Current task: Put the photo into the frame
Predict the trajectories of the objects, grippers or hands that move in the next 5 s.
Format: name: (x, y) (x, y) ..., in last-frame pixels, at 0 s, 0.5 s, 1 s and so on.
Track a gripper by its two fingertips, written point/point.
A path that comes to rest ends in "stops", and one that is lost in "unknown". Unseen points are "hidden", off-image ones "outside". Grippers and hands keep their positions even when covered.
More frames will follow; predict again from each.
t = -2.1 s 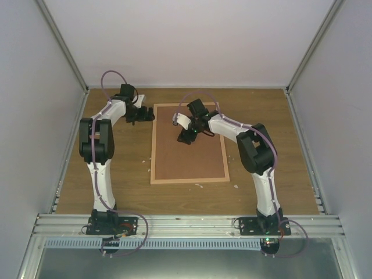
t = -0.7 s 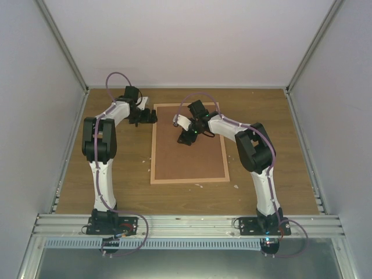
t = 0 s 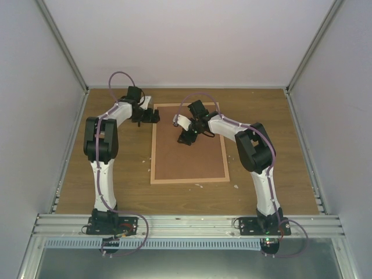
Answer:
robot's left gripper: (144, 119)/(160, 120) (141, 119)/(158, 120) (138, 122)/(155, 122) (139, 121)/(156, 121) (140, 121)/(157, 121) (140, 121)/(157, 121) (140, 121)/(157, 121) (142, 121)/(158, 121) (153, 121)/(169, 122) (143, 121)/(158, 120) (142, 120)/(158, 120)

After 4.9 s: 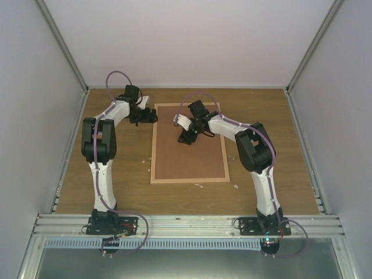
robot's left gripper: (142, 120)/(158, 120) (142, 121)/(158, 121) (143, 121)/(158, 121) (143, 120)/(158, 122) (143, 118)/(159, 122) (150, 118)/(166, 124) (150, 123)/(166, 126) (145, 121)/(160, 121) stops

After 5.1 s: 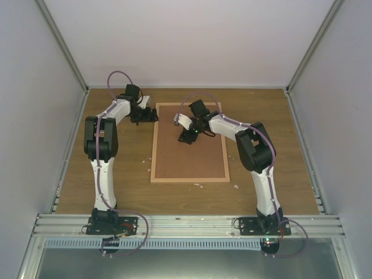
robot's left gripper: (143, 120)/(158, 119) (143, 120)/(158, 119) (145, 120)/(159, 120) (145, 120)/(159, 120) (145, 121)/(160, 121) (145, 119)/(160, 121) (146, 115)/(163, 120) (138, 145)/(152, 155) (140, 155)/(154, 165) (140, 153)/(155, 164) (143, 153)/(157, 164)
robot's right gripper: (180, 140)/(185, 129) (180, 140)/(185, 129) (180, 140)/(185, 129) (180, 140)/(185, 129) (180, 140)/(185, 129) (180, 140)/(185, 129) (180, 140)/(185, 129) (180, 148)/(185, 135) (177, 165)/(180, 151) stops

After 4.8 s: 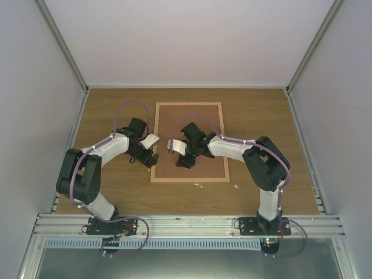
wooden picture frame with brown backing: (189, 141) (189, 141) (189, 141) (189, 141) (187, 138) (183, 133) stops
robot's left gripper: (141, 153)/(156, 164) (143, 153)/(158, 164) (140, 145)/(156, 151) (132, 146)/(149, 147) (131, 147)/(147, 146) (130, 147)/(146, 146) (127, 146)/(143, 145) (128, 146)/(144, 145) (130, 147)/(145, 147) stops
robot's right gripper: (177, 165)/(180, 151) (177, 165)/(180, 151) (177, 165)/(180, 151) (171, 177)/(170, 162) (162, 177)/(162, 169) (159, 169)/(160, 159) (158, 166)/(160, 157) (159, 151)/(161, 146) stops

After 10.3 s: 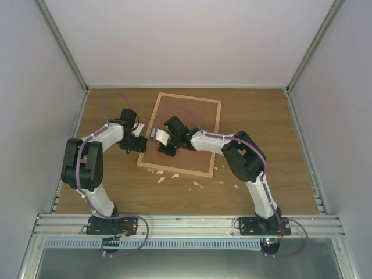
wooden picture frame with brown backing: (183, 133) (183, 133) (183, 133) (183, 133) (183, 133) (183, 133) (183, 133) (183, 133) (180, 135) (175, 139) (180, 148)
robot's left gripper: (133, 148)/(146, 150) (133, 147)/(146, 151) (131, 127)/(146, 130) (137, 125)/(151, 128) (133, 132)/(150, 137) (176, 114)/(186, 123) (185, 110)/(195, 118) (156, 110)/(171, 117) (133, 109)/(149, 111) (138, 128)/(151, 128) (144, 144)/(156, 149)
robot's right gripper: (160, 150)/(161, 145) (160, 150)/(161, 145) (160, 150)/(162, 144) (166, 153)/(168, 147) (173, 154)/(175, 147) (206, 116)/(214, 110) (223, 109)/(233, 106) (215, 98)/(227, 93) (208, 103)/(218, 99) (201, 109)/(209, 105) (199, 113)/(207, 108)

